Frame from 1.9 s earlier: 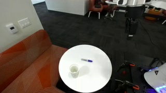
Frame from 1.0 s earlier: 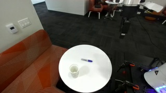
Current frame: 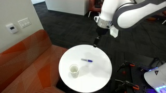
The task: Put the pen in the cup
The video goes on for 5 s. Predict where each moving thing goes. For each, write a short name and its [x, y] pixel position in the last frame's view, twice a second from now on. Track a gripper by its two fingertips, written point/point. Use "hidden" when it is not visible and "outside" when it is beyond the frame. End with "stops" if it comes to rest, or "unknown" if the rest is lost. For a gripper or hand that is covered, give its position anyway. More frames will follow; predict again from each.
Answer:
gray marker pen with blue cap: [87, 60] [87, 60] [87, 60] [87, 60] [87, 60] [87, 60] [87, 60] [87, 60] [87, 59] [87, 58] [87, 54]
gripper: [97, 41]/[94, 47] [95, 47]/[92, 53] [93, 50]/[90, 56] [93, 50]/[90, 56] [92, 51]/[90, 57] [88, 53]/[87, 58] [86, 55]/[85, 61] [85, 58]/[84, 61] [84, 59]/[84, 60] [84, 57]/[83, 58] [83, 51]/[83, 52]

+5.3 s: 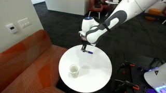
gray marker pen with blue cap: [87, 51] [89, 52] [91, 53] [88, 52] [84, 51] [81, 52] [79, 54] [78, 55] [76, 56] [75, 58] [75, 61]
gripper: [84, 50]/[84, 51] [86, 52]/[86, 53] [88, 53]/[88, 54] [87, 53]/[87, 54] [81, 51]/[82, 52] [79, 52]/[80, 53] [77, 55]/[79, 56] [76, 56]/[78, 57] [74, 56]/[76, 57] [73, 58]/[75, 59] [75, 64]/[77, 64]

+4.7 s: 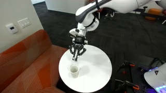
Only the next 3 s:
gray marker pen with blue cap: [75, 59] [75, 63] [75, 66] [74, 67] [74, 69] [74, 72] [74, 72]
gripper: [73, 60]/[76, 61] [75, 66]/[78, 66] [74, 67]/[76, 68] [73, 67]/[75, 67] [72, 68]/[74, 68] [69, 67]/[77, 68] [67, 63]/[78, 65]

